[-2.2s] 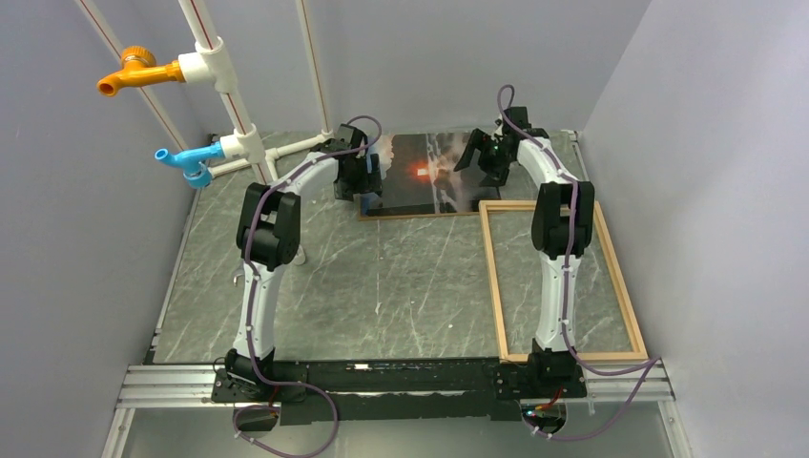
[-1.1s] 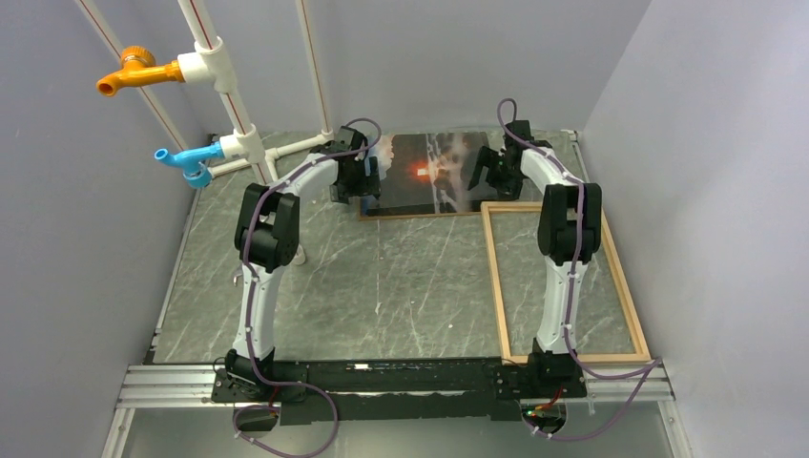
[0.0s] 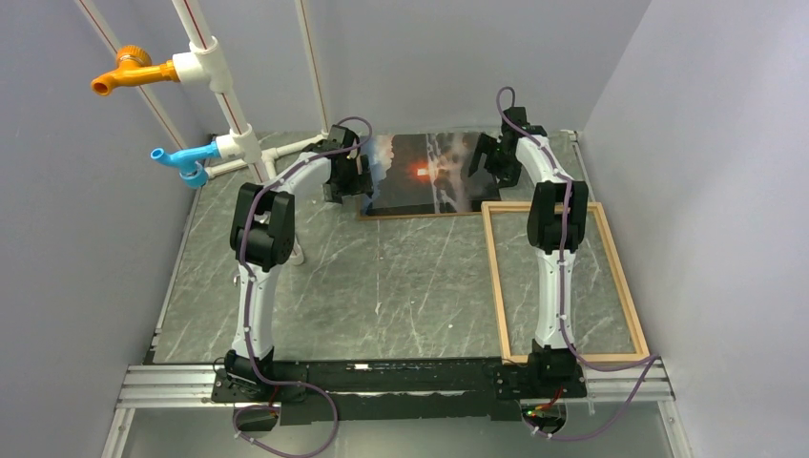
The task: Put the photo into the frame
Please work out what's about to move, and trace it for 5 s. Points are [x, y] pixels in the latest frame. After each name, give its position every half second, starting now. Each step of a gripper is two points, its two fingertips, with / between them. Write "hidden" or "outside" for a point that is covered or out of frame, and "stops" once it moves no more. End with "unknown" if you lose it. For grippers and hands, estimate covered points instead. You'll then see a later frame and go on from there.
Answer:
robot's right gripper: [470, 177]/[496, 188] [466, 178]/[492, 189] [456, 179]/[479, 192] [436, 179]/[455, 195] [460, 161]/[486, 173] [466, 175]/[489, 189] [458, 169]/[473, 187] [444, 178]/[455, 199] [456, 174]/[474, 192] [443, 163]/[467, 175] [440, 179]/[465, 190]

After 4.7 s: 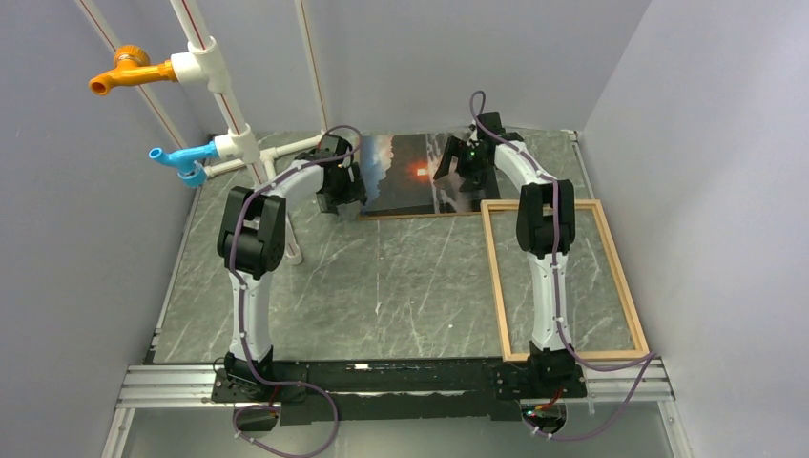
robot's left gripper: [338, 212]/[364, 204] [342, 209]/[365, 199] [344, 204]/[365, 194] [351, 194]/[370, 184] [359, 196]/[371, 189] [363, 193]/[372, 186] [366, 188]/[375, 181] stops
robot's right gripper: [436, 179]/[460, 191] [441, 179]/[466, 190] [442, 179]/[467, 190] [447, 179]/[470, 192] [451, 185]/[474, 199] [437, 190]/[455, 210] [413, 186]/[422, 210] [414, 181]/[417, 202] [416, 183]/[421, 204] [417, 192]/[422, 209] [421, 192]/[424, 208]

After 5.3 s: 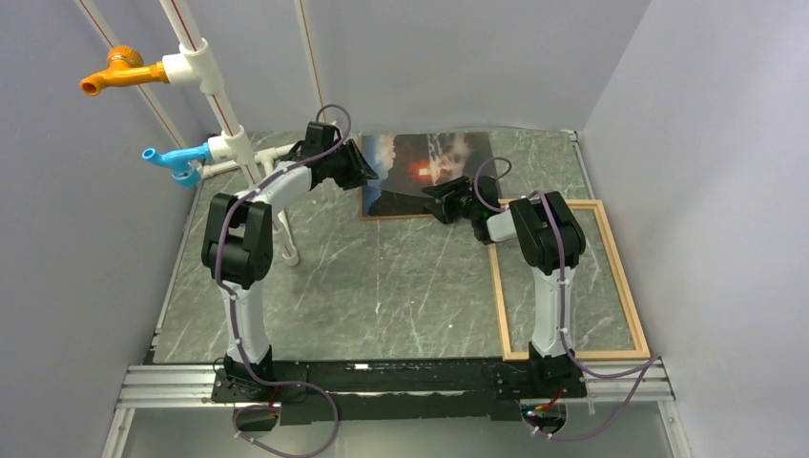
clear plastic sheet: [430, 162] [430, 162] [430, 162] [433, 161] [454, 194] [467, 222] [470, 233] stops
robot's left gripper: [368, 182]/[377, 176] [368, 184]/[378, 178] [368, 194]/[379, 188] [377, 202]/[389, 197] [395, 214]/[408, 211] [397, 246]/[412, 243] [412, 250]/[428, 247] [416, 248]/[431, 246] [416, 247]/[431, 245] [409, 245]/[425, 243] [402, 248]/[419, 246]
robot's right gripper: [423, 190]/[426, 204] [431, 191]/[432, 197] [433, 191]/[434, 192] [443, 175]/[444, 175] [483, 211]/[483, 212] [516, 253]/[531, 276] [507, 262]/[512, 285] [500, 249]/[500, 262] [502, 248]/[502, 249] [505, 251]/[505, 252] [500, 264]/[501, 265]

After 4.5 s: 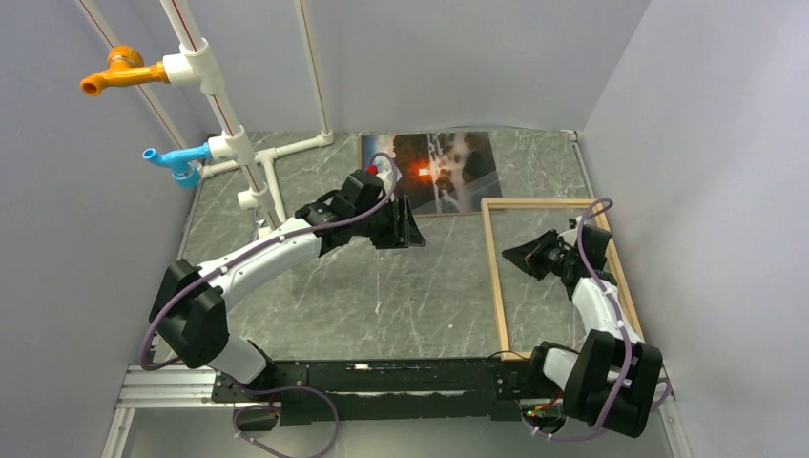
wooden picture frame: [559, 278] [559, 278] [559, 278] [559, 278] [559, 278] [559, 278] [559, 278] [559, 278] [555, 278] [513, 276] [471, 280]
clear plastic sheet: [469, 230] [467, 232] [469, 232] [475, 222] [507, 201] [540, 180] [579, 162] [591, 156] [592, 156] [584, 156] [547, 164]
robot's left gripper: [409, 245]/[425, 242] [402, 248]/[419, 246] [392, 254]/[411, 252] [397, 255]/[416, 253] [400, 258]/[418, 258] [449, 278]/[468, 280] [477, 272]/[500, 272] [490, 283]/[508, 281] [491, 283]/[497, 283] [447, 283]/[452, 282] [406, 284]/[411, 283]
robot's right gripper: [504, 251]/[505, 252] [500, 264]/[501, 265] [510, 254]/[510, 254] [523, 231]/[523, 231] [552, 177]/[552, 177] [560, 159]/[560, 159] [602, 146]/[602, 146] [606, 151]/[606, 151] [605, 151]/[605, 152] [601, 152]/[601, 153] [567, 152]/[567, 152]

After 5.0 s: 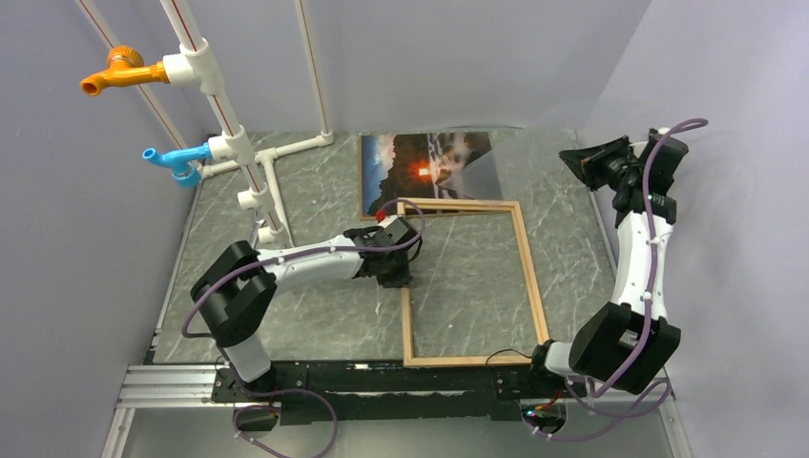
wooden picture frame: [468, 281] [438, 293] [427, 290] stops
clear plastic sheet: [544, 164] [512, 180] [496, 192] [494, 196] [509, 194] [528, 199] [538, 209] [499, 231] [461, 252] [433, 269] [438, 276]
robot's left gripper: [403, 285]/[408, 284] [368, 305]/[373, 305] [359, 291]/[364, 292] [340, 291]/[373, 293] [328, 282]/[363, 282] [322, 290]/[358, 291] [320, 293]/[356, 294] [320, 295]/[355, 296] [319, 295]/[355, 294] [324, 293]/[359, 293] [361, 291]/[392, 288]
robot's right gripper: [562, 153]/[562, 153] [527, 176]/[527, 176] [513, 194]/[514, 195] [505, 206]/[505, 206] [536, 183]/[537, 183] [580, 147]/[581, 147] [565, 171]/[565, 171] [507, 179]/[507, 179] [424, 237]/[445, 235] [416, 212]/[451, 215] [511, 224]/[540, 245]

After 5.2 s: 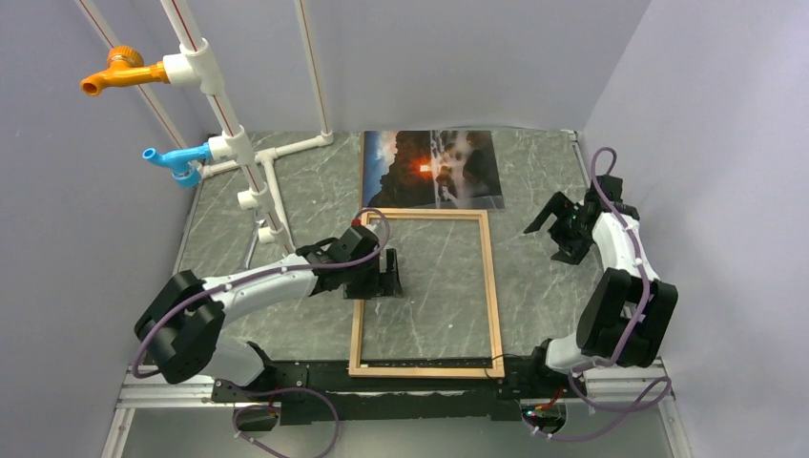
clear plastic sheet: [440, 278] [440, 278] [440, 278] [440, 278] [438, 278] [435, 276] [431, 275] [429, 272] [430, 263] [433, 253] [434, 249]
robot's left gripper: [372, 296]/[402, 294] [379, 301]/[408, 299] [372, 303]/[402, 301] [364, 303]/[396, 301] [362, 304]/[394, 302] [359, 304]/[391, 303] [358, 304]/[390, 303] [358, 304]/[390, 303] [345, 291]/[376, 287] [338, 303]/[363, 298] [360, 298]/[368, 296]
robot's right gripper: [526, 231]/[552, 256] [512, 239]/[532, 264] [500, 243]/[513, 267] [494, 250]/[503, 267] [482, 256]/[490, 271] [470, 259]/[475, 269] [459, 263]/[465, 272] [458, 270]/[459, 272] [462, 257]/[462, 257] [470, 235]/[470, 235] [478, 233]/[478, 233]

